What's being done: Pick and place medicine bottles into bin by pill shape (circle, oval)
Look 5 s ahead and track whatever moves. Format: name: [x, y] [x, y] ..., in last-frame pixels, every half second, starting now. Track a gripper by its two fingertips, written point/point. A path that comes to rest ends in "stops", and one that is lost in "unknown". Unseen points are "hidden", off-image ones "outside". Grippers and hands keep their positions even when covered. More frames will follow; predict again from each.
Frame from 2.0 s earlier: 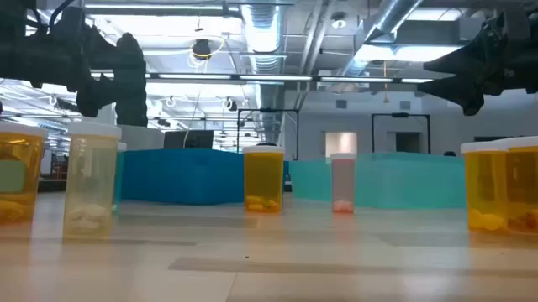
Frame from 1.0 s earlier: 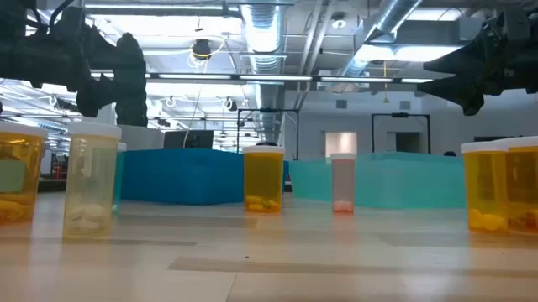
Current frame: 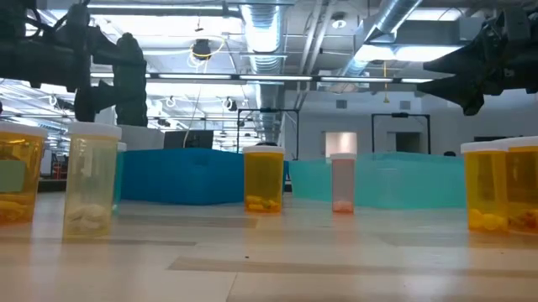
amber bottle with green label: [10, 173] [10, 173] [10, 173] [10, 173] [10, 173] [10, 173] [10, 173] [10, 173] [10, 173] [19, 147] [33, 104]
robot's left gripper: [144, 95]/[148, 68] [139, 100]/[147, 72] [138, 102]/[146, 74] [140, 96]/[146, 64] [143, 20]/outside [141, 2]/outside [58, 38]/outside [56, 103]/outside [38, 148]/outside [30, 148]/outside [41, 122]/outside
robot's right gripper: [423, 68]/[419, 85] [423, 67]/[419, 85] [423, 60]/[419, 87] [420, 69]/[420, 96] [429, 23]/[422, 54] outside/[438, 21] outside/[439, 21] outside/[438, 24] stops

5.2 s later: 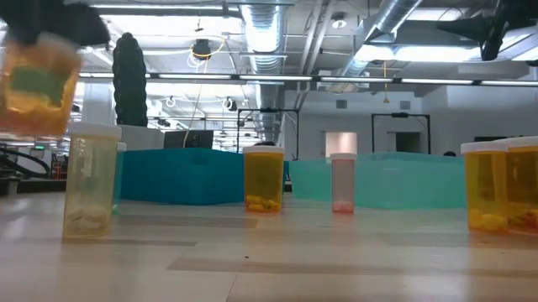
amber bottle with green label: [39, 86] [168, 55] [227, 110] [238, 151] hidden hidden hidden hidden hidden hidden hidden
robot's left gripper: [70, 73]/[40, 43] [194, 37]/[198, 23] [229, 104]/[236, 102] [235, 149]/[242, 151] [233, 165]/[239, 168] [236, 165]/[243, 168] [238, 153]/[247, 154] [236, 88]/[243, 77] [170, 30]/outside [142, 109]/[125, 83] [137, 138]/[115, 124]

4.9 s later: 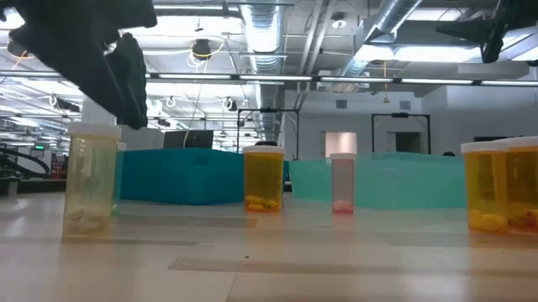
small teal pill bottle: [111, 178] [111, 178] [111, 178] [111, 178] [111, 178] [116, 167] [159, 114] [281, 75] [329, 111] [330, 159] hidden
robot's left gripper: [139, 129]/[120, 114] [128, 151]/[101, 141] [118, 155]/[95, 149] [119, 157]/[97, 153] [124, 161]/[104, 159] [116, 161]/[105, 160] [167, 91]/[160, 87] [281, 63]/[285, 60] [333, 107]/[338, 107] [325, 150]/[330, 152] [324, 165]/[328, 168]

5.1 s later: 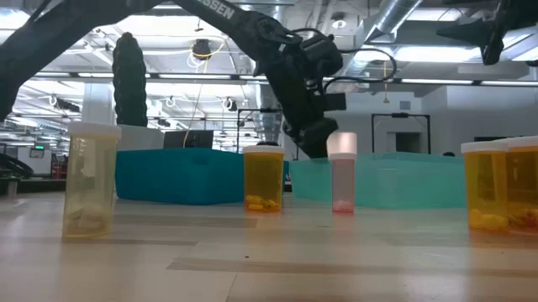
robot's left gripper: [322, 166]/[326, 169] [322, 168]/[326, 171] [322, 173]/[326, 176] [321, 171]/[326, 177] [318, 169]/[325, 176] [321, 145]/[327, 151] [338, 93]/[345, 87] [368, 77]/[376, 67] [362, 129]/[366, 126] [370, 134]/[381, 133] [346, 161]/[354, 166]

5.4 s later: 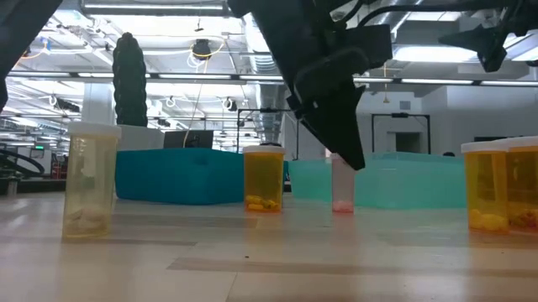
small pink pill bottle: [343, 183] [341, 182] [343, 116] [344, 108] [341, 151] [333, 157] hidden hidden hidden hidden hidden
robot's left gripper: [349, 165]/[357, 169] [346, 168]/[350, 171] [345, 110]/[351, 108] [345, 96]/[353, 94] [339, 145]/[346, 146] [334, 154]/[340, 155] [333, 164]/[339, 166] [331, 165]/[336, 167] [331, 165]/[336, 167] [329, 169]/[334, 172] [328, 170]/[334, 172]

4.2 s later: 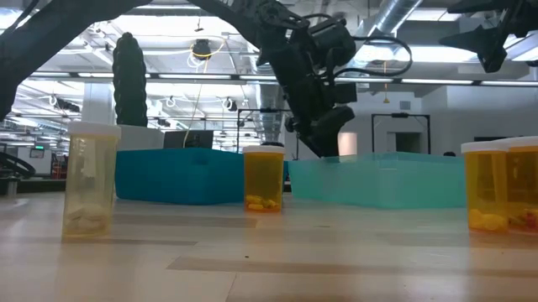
robot's left gripper: [331, 165]/[336, 167] [328, 170]/[333, 172] [326, 169]/[333, 173] [326, 167]/[337, 171] [333, 141]/[345, 143] [375, 62]/[390, 50] [444, 83]/[487, 60] [461, 101]/[513, 80] [476, 133]/[534, 119] [476, 154]/[535, 145] [470, 166]/[511, 163]
robot's right gripper: [449, 13]/[441, 41] [449, 13]/[441, 41] [449, 13]/[441, 41] [449, 13]/[441, 41] [449, 16]/[441, 44] [449, 17]/[441, 44] [451, 25]/[443, 51] stops

